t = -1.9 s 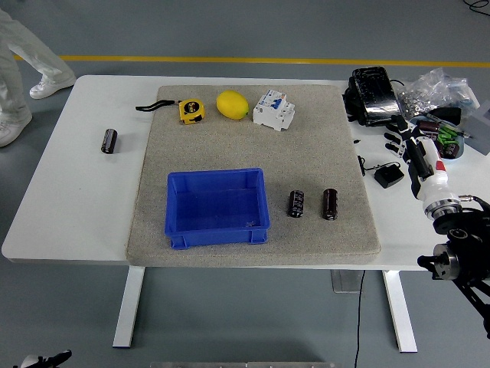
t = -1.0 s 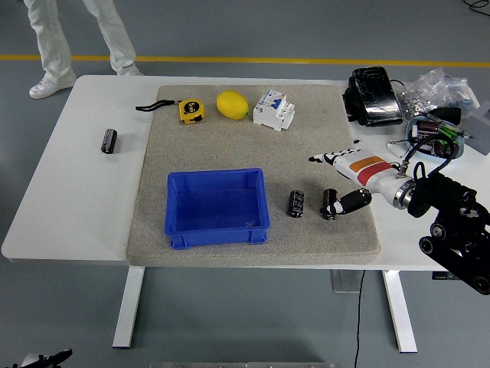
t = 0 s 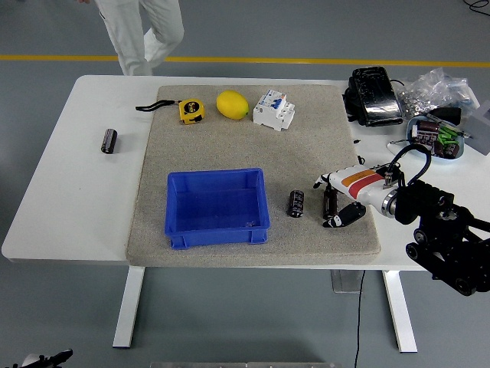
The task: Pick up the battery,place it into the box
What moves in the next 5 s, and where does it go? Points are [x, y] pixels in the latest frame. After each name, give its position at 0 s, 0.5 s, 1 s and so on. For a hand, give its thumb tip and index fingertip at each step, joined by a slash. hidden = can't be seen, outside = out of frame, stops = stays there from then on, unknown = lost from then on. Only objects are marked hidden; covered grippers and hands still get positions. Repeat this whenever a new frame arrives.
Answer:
dark brown cylindrical battery: [330, 204] [330, 204] [332, 205] [316, 182] [260, 188] [226, 200] [226, 208] [235, 201] [231, 206] [231, 206] [236, 201]
right robot hand: [323, 225]/[314, 187] [323, 225]/[318, 188] [325, 222]/[326, 191] [309, 201]/[310, 167] [254, 209]/[251, 172] [223, 221]/[216, 186] [221, 211]/[204, 167] [267, 171]/[259, 124] [287, 187]/[283, 143] [292, 209]/[291, 170] [291, 220]/[291, 184]

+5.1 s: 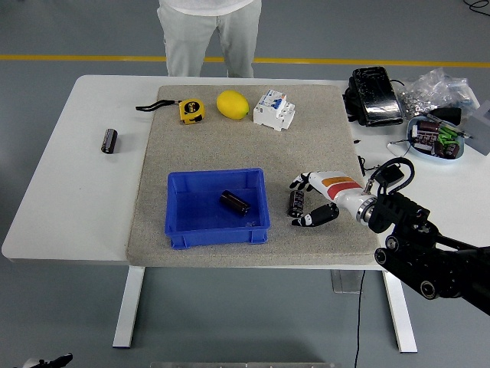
dark brown cylindrical battery: [235, 202] [228, 210] [237, 200] [230, 208] [232, 205] [234, 203] [228, 209] stops
dark cylindrical battery with white print: [296, 204] [300, 209] [298, 199] [255, 168] [228, 179] [232, 178] [239, 196] stops
right robot hand: [292, 222]/[290, 187] [292, 223]/[299, 195] [292, 213]/[297, 185] [248, 186]/[253, 153] [224, 198]/[224, 163] [227, 196]/[228, 163] [228, 192]/[229, 155] [253, 141]/[258, 103] [338, 69]/[338, 52] [423, 50]/[409, 56] [449, 57]/[436, 64]

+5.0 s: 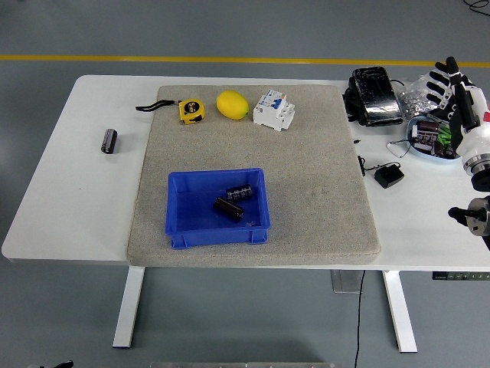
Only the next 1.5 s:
right robot hand: [449, 57]/[436, 64] [457, 60]/[443, 67] [464, 55]/[449, 63] [469, 56]/[452, 63]

